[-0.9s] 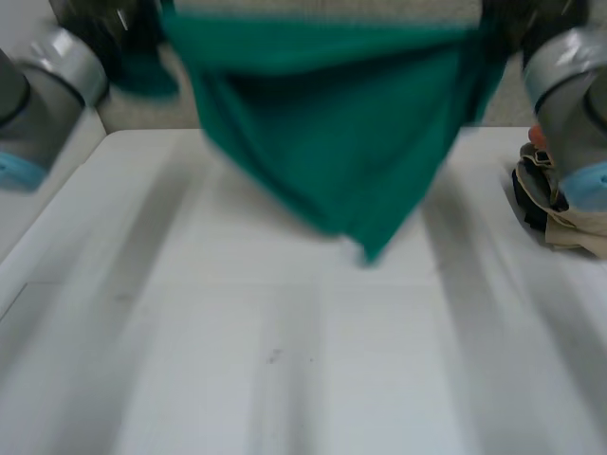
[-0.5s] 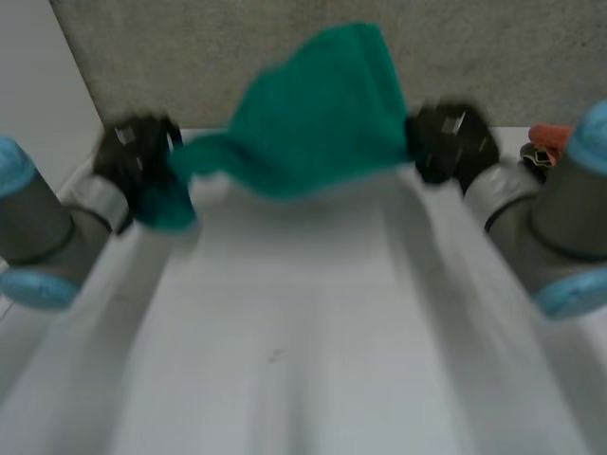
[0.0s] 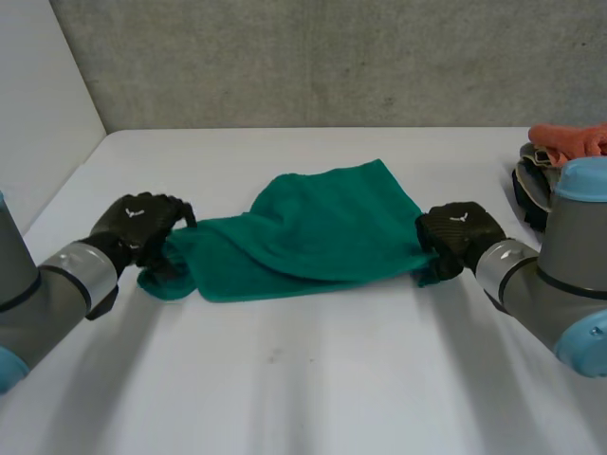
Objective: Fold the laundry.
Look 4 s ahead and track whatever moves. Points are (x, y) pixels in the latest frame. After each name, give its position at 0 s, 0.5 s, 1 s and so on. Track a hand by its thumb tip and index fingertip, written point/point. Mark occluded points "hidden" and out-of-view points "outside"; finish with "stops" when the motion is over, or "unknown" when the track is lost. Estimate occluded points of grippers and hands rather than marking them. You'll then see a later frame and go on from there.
green towel: (311, 237) (323, 231) (334, 225) (316, 221) (310, 191) (303, 91) (296, 149) (295, 231) (300, 263)
left black-gloved robot hand: (177, 274)/(193, 226) (201, 269)/(215, 232) (225, 264)/(237, 239) (190, 195)/(195, 172) (165, 134)/(169, 111) (133, 129)/(139, 106) (129, 204)/(134, 179) (123, 282)/(131, 257) (111, 316)/(124, 295)
right black-gloved robot hand: (435, 268)/(425, 248) (444, 257)/(434, 239) (453, 247)/(442, 229) (488, 223)/(474, 206) (477, 147)/(463, 130) (463, 102)/(451, 81) (458, 185)/(447, 166) (469, 276)/(457, 261) (488, 311)/(475, 298)

